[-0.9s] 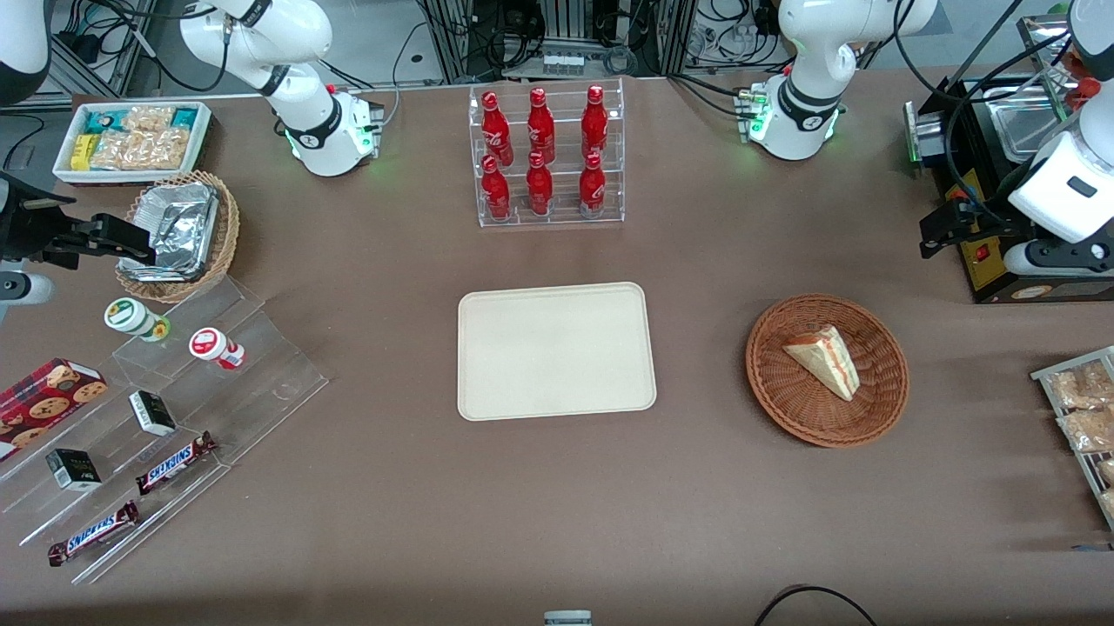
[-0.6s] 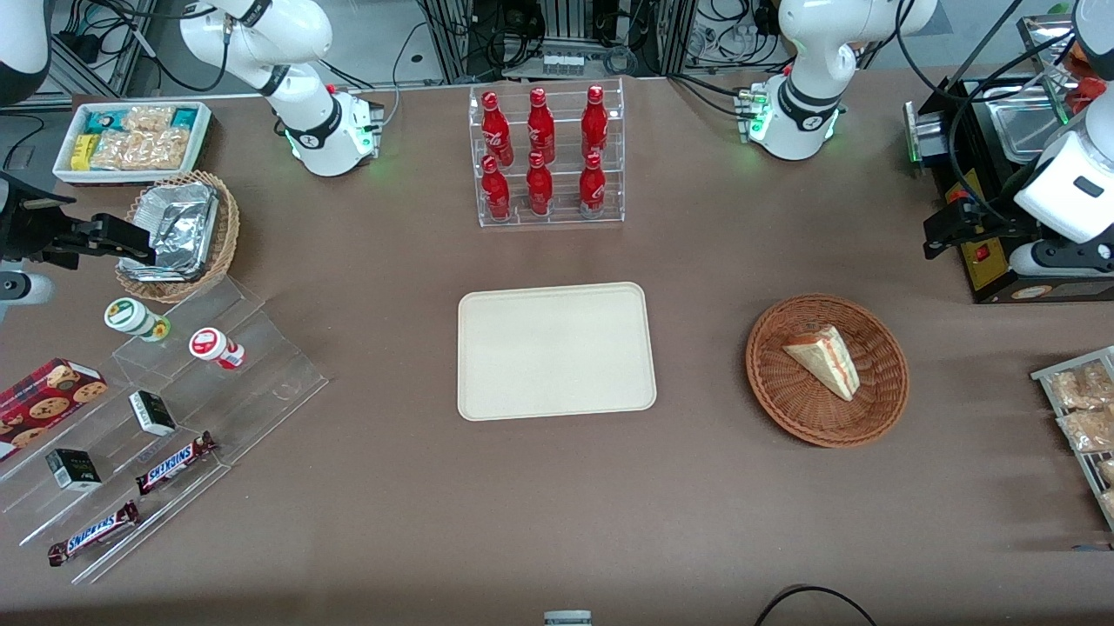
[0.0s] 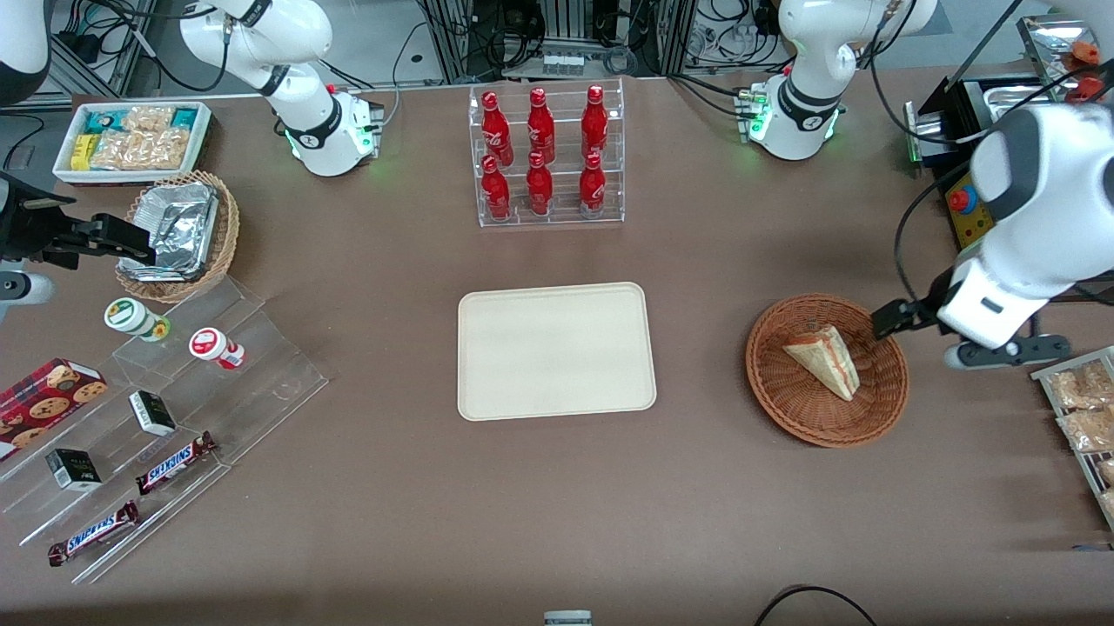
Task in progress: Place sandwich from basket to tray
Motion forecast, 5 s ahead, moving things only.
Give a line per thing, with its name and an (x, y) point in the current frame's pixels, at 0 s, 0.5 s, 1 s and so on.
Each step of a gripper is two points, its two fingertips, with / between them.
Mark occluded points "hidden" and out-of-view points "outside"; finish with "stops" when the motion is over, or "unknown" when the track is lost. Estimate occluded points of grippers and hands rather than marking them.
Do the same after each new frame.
wrapped triangular sandwich: (825, 360) (825, 360) (825, 360) (825, 360) (819, 363) (778, 354) (692, 345) (597, 342) (557, 342) (546, 341) (545, 341)
gripper: (879, 336)/(937, 328) (833, 357)/(876, 332) (814, 350)/(850, 324) (806, 358)/(837, 335) (827, 351)/(839, 342) (802, 332)/(812, 327) (688, 317)/(698, 315) (582, 316)/(592, 315) (550, 322)/(558, 322) (544, 326)/(553, 326) (534, 324)/(562, 324)

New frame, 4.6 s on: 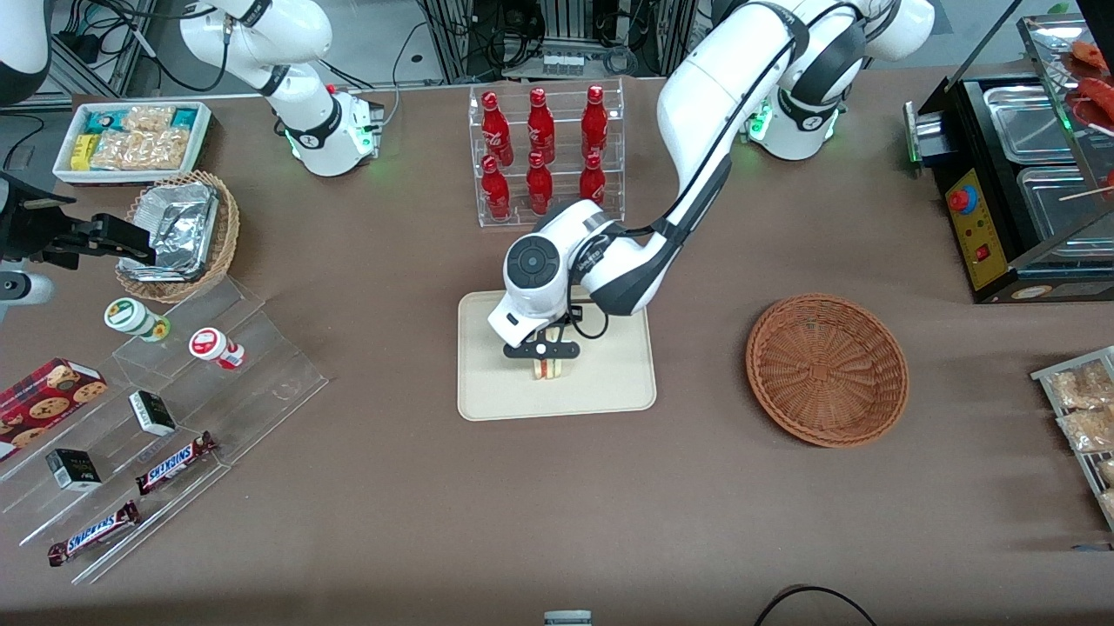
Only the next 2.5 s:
gripper: (545, 326)/(553, 326) (532, 324)/(563, 324) (543, 325)/(596, 319) (665, 327)/(723, 312) (810, 292)/(874, 281) (896, 284)/(963, 276)

